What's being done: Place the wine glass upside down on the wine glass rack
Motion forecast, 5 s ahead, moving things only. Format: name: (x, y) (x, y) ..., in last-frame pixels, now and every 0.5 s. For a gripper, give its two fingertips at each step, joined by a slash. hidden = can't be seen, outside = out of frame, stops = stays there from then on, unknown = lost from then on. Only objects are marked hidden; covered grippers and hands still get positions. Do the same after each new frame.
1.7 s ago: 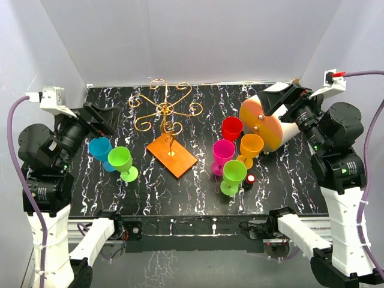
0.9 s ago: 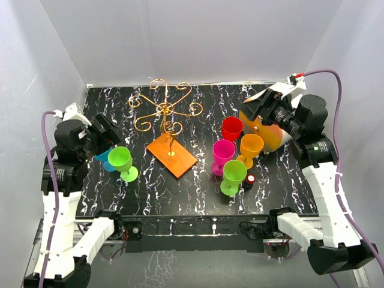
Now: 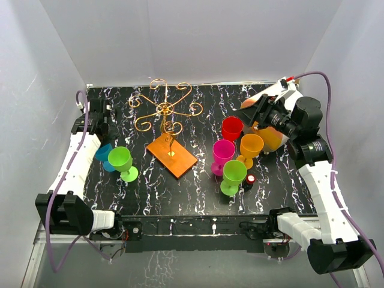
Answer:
blue wine glass: (103, 152) (101, 152) (100, 151) (83, 112) (74, 85) (114, 74) (139, 69) (143, 71) (143, 74) (142, 76) (140, 76)
robot's left gripper: (104, 144)/(112, 139) (104, 141)/(107, 140) (105, 142)/(106, 142) (89, 108)/(89, 108) (82, 81)/(82, 81) (108, 69)/(108, 69) (128, 67)/(128, 67) (131, 71)/(131, 71) (131, 74)/(131, 74) (131, 76)/(131, 76) (129, 79)/(129, 79)
robot's right gripper: (235, 111)/(244, 111) (236, 110)/(246, 110) (237, 109)/(247, 109) (233, 109)/(244, 110) (204, 108)/(210, 109) (195, 86)/(197, 88) (169, 89)/(169, 96) (170, 71)/(169, 80) (163, 66)/(162, 73) (159, 68)/(159, 70) (156, 67)/(156, 68)

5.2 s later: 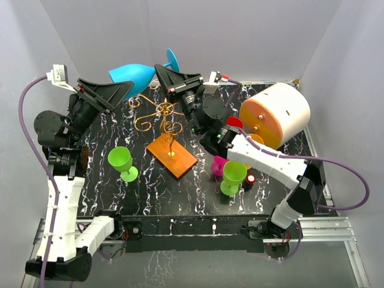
blue wine glass: (140, 76) (161, 93) (177, 128) (203, 142) (212, 128) (212, 119) (208, 115) (202, 118) (201, 113) stops
robot's left gripper: (130, 84)/(131, 82) (114, 102)/(130, 111) (131, 101)/(143, 109) (135, 100)/(145, 106) (135, 104)/(146, 105) (136, 105)/(147, 104) (143, 101)/(150, 99) (147, 100)/(152, 96) (180, 102)/(186, 97) (182, 99)/(186, 93) (190, 96)/(192, 91)
robot's right gripper: (157, 66)/(157, 67) (179, 75)/(179, 75) (178, 112)/(179, 111) (204, 127)/(205, 126) (208, 117)/(210, 116) (212, 103)/(214, 102) (203, 104)/(204, 103) (197, 108)/(198, 107) (197, 100)/(198, 99) stops

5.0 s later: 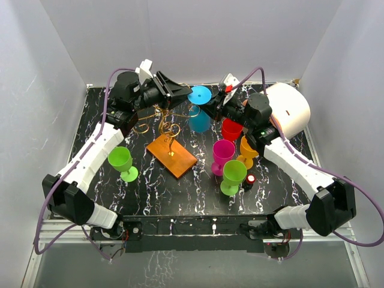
blue wine glass: (199, 114) (200, 115) (201, 113) (198, 112) (189, 115) (190, 121) (196, 124) (192, 118) (196, 123) stops
robot's left gripper: (190, 96)/(192, 91) (194, 95)/(195, 94) (196, 94)/(196, 94) (193, 92)/(193, 92) (182, 95)/(182, 95) (185, 105)/(185, 105) (193, 105)/(193, 105) (191, 99)/(191, 99) (186, 103)/(190, 98) (168, 102)/(178, 96) (125, 124)/(143, 122)
robot's right gripper: (197, 103)/(197, 101) (197, 103)/(198, 102) (201, 104)/(208, 96) (213, 108)/(224, 100) (220, 108)/(234, 101) (221, 107)/(235, 102) (221, 109)/(236, 104) (221, 108)/(236, 104) (221, 109)/(236, 105) (222, 117)/(237, 114) (224, 137)/(234, 137)

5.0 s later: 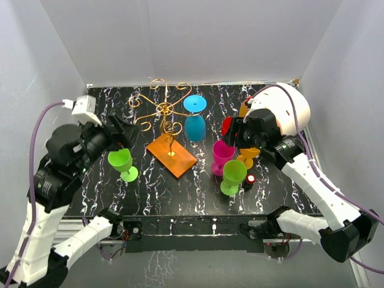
magenta wine glass: (222, 155) (222, 155) (223, 154) (223, 148) (238, 132) (250, 116) (244, 99) (232, 96) (232, 96) (232, 96) (226, 98)
robot's left gripper: (122, 127)/(140, 125) (112, 140)/(131, 136) (113, 136)/(133, 133) (113, 129)/(133, 126) (127, 121)/(144, 123) (145, 117)/(160, 121) (170, 111)/(175, 113) (195, 113)/(199, 112) (206, 103)/(210, 98) (208, 92)/(209, 90) (210, 84)/(210, 81)
robot's right gripper: (223, 138)/(233, 139) (210, 154)/(218, 153) (212, 154)/(214, 153) (211, 146)/(212, 146) (237, 130)/(238, 130) (256, 115)/(257, 115) (256, 104)/(257, 103) (244, 102)/(244, 102) (250, 105)/(251, 105) (246, 104)/(247, 104) (239, 106)/(239, 106)

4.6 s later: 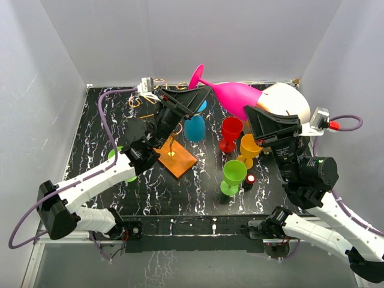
magenta wine glass: (230, 96) (224, 98) (220, 100) (209, 104) (197, 122) (188, 149) (186, 151) (186, 152) (192, 151) (198, 152) (199, 153)
robot's left gripper: (209, 90)/(210, 87) (209, 82)/(209, 80) (207, 80)/(207, 79) (195, 79)/(195, 78) (193, 102)/(194, 103) (195, 134)/(195, 135) (193, 139)/(194, 140) (191, 142)/(192, 144) (181, 146)/(189, 160) (188, 143)/(191, 142) (185, 138)/(186, 137)
robot's right gripper: (245, 104)/(245, 104) (235, 109)/(235, 109) (231, 116)/(233, 113) (242, 122)/(252, 117) (253, 102)/(267, 99) (205, 122)/(218, 115) (197, 125)/(203, 123) (191, 132)/(191, 132) (193, 135)/(193, 136) (199, 136)/(199, 136) (199, 137)/(200, 138)

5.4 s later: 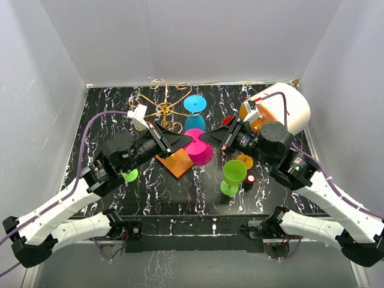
magenta wine glass: (199, 150) (188, 148) (188, 144) (186, 137) (177, 130) (171, 132) (169, 138) (168, 140) (170, 140) (174, 140) (173, 136)
robot's left gripper: (191, 138)/(192, 138) (188, 132)/(188, 132) (190, 127)/(190, 127) (186, 118)/(186, 118) (175, 110)/(176, 110) (166, 112)/(166, 112) (168, 120)/(168, 120) (168, 122)/(168, 122) (167, 124)/(167, 124) (176, 124)/(176, 124) (175, 120)/(176, 119)
robot's right gripper: (199, 136)/(200, 136) (203, 129)/(208, 132) (217, 120)/(224, 125) (228, 118)/(234, 124) (228, 118)/(234, 124) (226, 118)/(232, 123) (225, 118)/(232, 124) (223, 118)/(229, 124) stops

